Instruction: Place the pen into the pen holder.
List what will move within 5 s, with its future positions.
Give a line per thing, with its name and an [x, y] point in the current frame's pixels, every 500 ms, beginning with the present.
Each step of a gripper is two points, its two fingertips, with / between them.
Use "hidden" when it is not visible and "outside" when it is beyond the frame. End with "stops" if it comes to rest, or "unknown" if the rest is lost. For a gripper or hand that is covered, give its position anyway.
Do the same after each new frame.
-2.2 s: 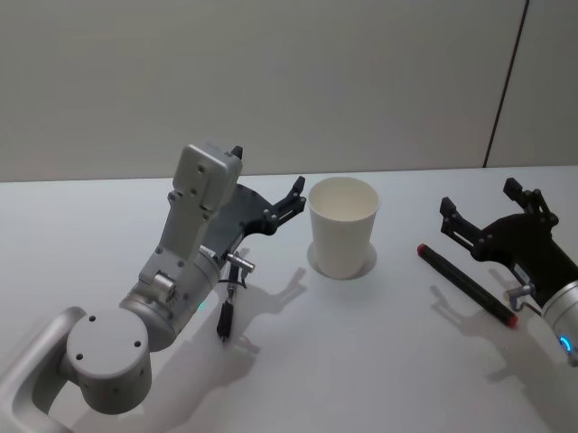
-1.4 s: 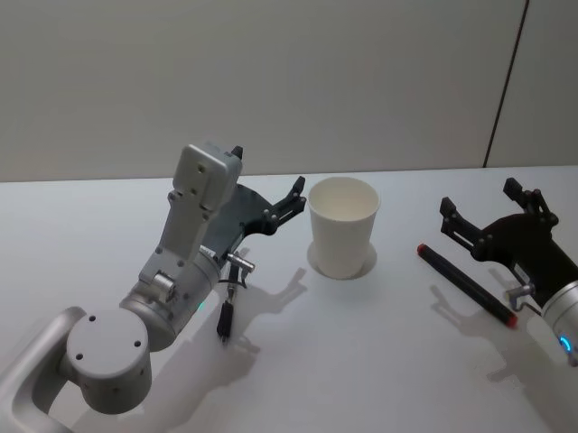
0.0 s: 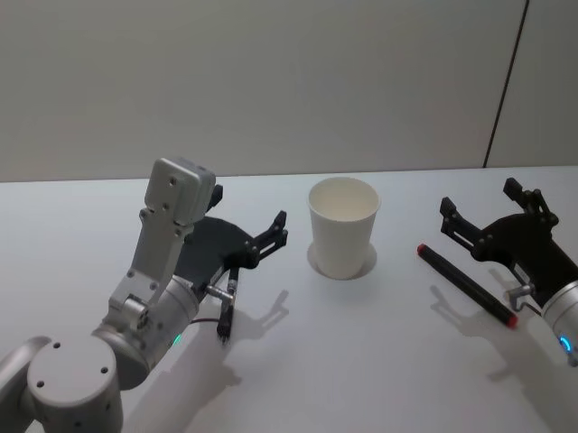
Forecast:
robot's left gripper: [220, 192]/[279, 218] [214, 218]/[273, 242] [209, 245]/[268, 266] [206, 265]/[263, 284] [204, 282]/[260, 299] [200, 288]/[255, 305] [201, 292]/[256, 309] [200, 295]/[254, 311] [201, 297]/[251, 312] [201, 298]/[247, 312] [203, 297]/[244, 310]

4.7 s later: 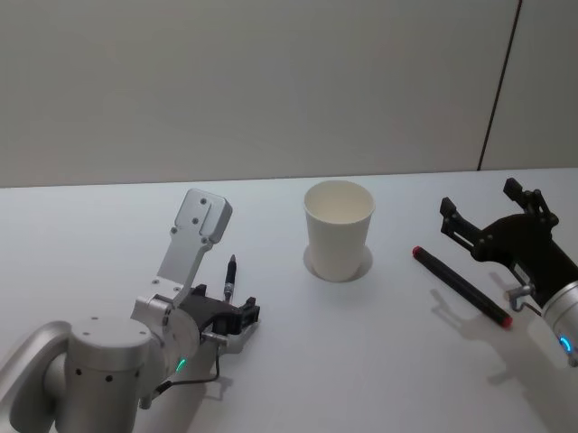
black and silver pen: [228, 300] [228, 299] [230, 298] [233, 298] [238, 298] [244, 298] [234, 283] [212, 253] [198, 219] [209, 199] [238, 196]
robot's left gripper: [201, 297]/[245, 311] [204, 299]/[243, 310] [207, 302]/[239, 309] [218, 305]/[238, 309] [235, 309]/[245, 312] [239, 309]/[249, 312] [227, 295]/[236, 298] [201, 260]/[212, 262] [186, 228]/[197, 230] [198, 202]/[209, 205] [229, 204]/[239, 208]

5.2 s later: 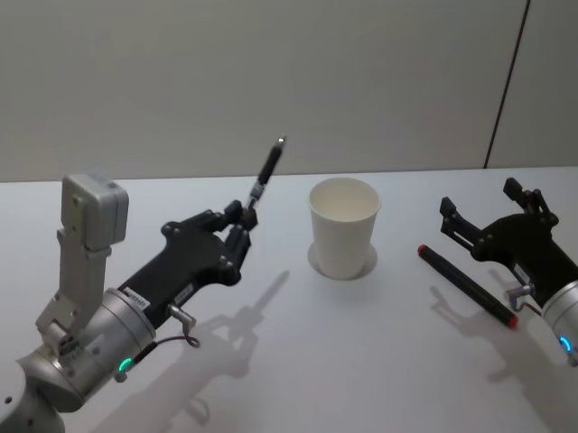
black and silver pen: [253, 198] [299, 227] [333, 252] [353, 269] [357, 273] stops
robot's left gripper: [245, 211]/[254, 217] [286, 235]/[295, 243] [327, 264]/[334, 273] [339, 274]/[345, 284] [343, 277]/[349, 287] stops
robot's right gripper: [444, 200]/[506, 181] [444, 200]/[506, 181] [444, 200]/[506, 181] [443, 200]/[504, 181] [435, 209]/[492, 187] [437, 240]/[485, 215] [418, 264]/[458, 235] [399, 275]/[432, 243] [387, 269]/[417, 242] [369, 262]/[395, 243] [354, 257]/[378, 241]

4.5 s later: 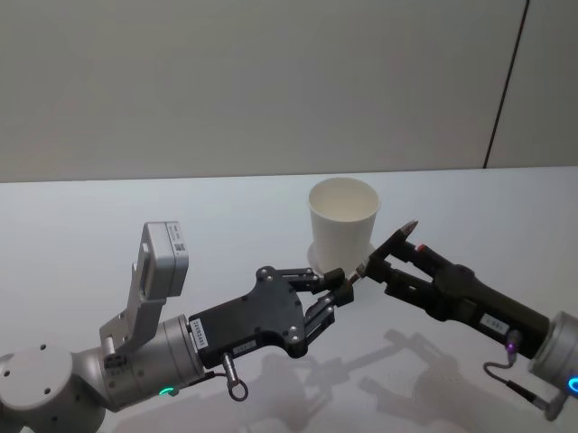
black and silver pen: [359, 274] [359, 274] [359, 274] [359, 274] [359, 274] [359, 274] [359, 274] [359, 274] [359, 274] [387, 289] [383, 286]
robot's left gripper: [344, 278]/[350, 288] [344, 278]/[350, 288] [344, 278]/[350, 288] [344, 278]/[350, 288] [344, 278]/[350, 288] [344, 278]/[350, 288] [344, 278]/[350, 288] [344, 278]/[350, 288] [344, 278]/[350, 289] [342, 267]/[360, 298] [334, 255]/[367, 312]
robot's right gripper: [369, 262]/[395, 243] [354, 257]/[378, 241] [354, 245]/[381, 226] [359, 243]/[386, 224] [360, 245]/[387, 226] [363, 243]/[391, 225] [365, 239]/[388, 225] [373, 236]/[383, 230] stops

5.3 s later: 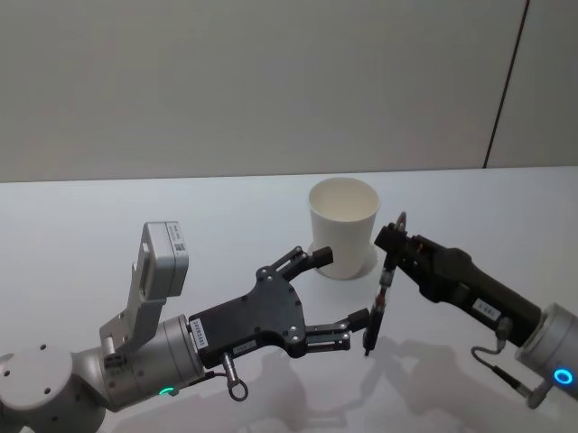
black and silver pen: [385, 284] [411, 256] [420, 211] [430, 167] [439, 122] [439, 107] [419, 114] [378, 124] [350, 141] [345, 187] [359, 213]
robot's right gripper: [382, 231]/[387, 228] [412, 204]/[417, 202] [436, 159]/[440, 158] [443, 111]/[447, 113] [455, 67]/[459, 70] [456, 49]/[460, 52] [427, 58]/[432, 59] [376, 72]/[383, 71] [341, 94]/[349, 91] [320, 109]/[342, 99] [308, 118]/[350, 98]

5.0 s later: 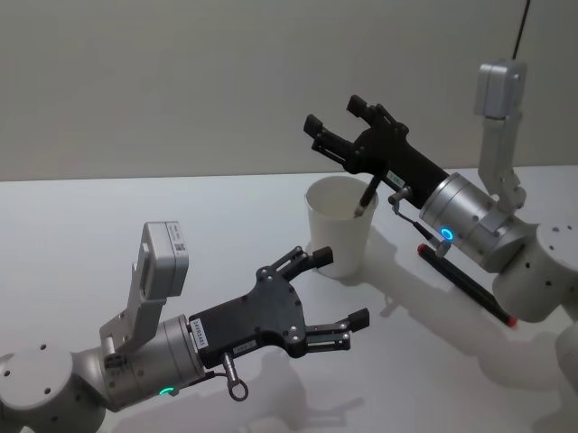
black and silver pen: [359, 213] [349, 216] stops
robot's left gripper: [333, 255]/[367, 313] [333, 255]/[367, 313] [331, 250]/[366, 307] [316, 225]/[359, 274] [297, 202]/[345, 243] [276, 181]/[328, 217] [250, 159]/[307, 190] [240, 152]/[298, 181] stops
robot's right gripper: [308, 118]/[350, 98] [313, 115]/[359, 95] [330, 113]/[376, 94] [361, 143]/[411, 124] [399, 173]/[453, 154] [436, 196]/[496, 176] [444, 200]/[506, 181] [445, 201]/[506, 182] [453, 206]/[515, 187] [469, 219]/[530, 200] [485, 232]/[547, 214]

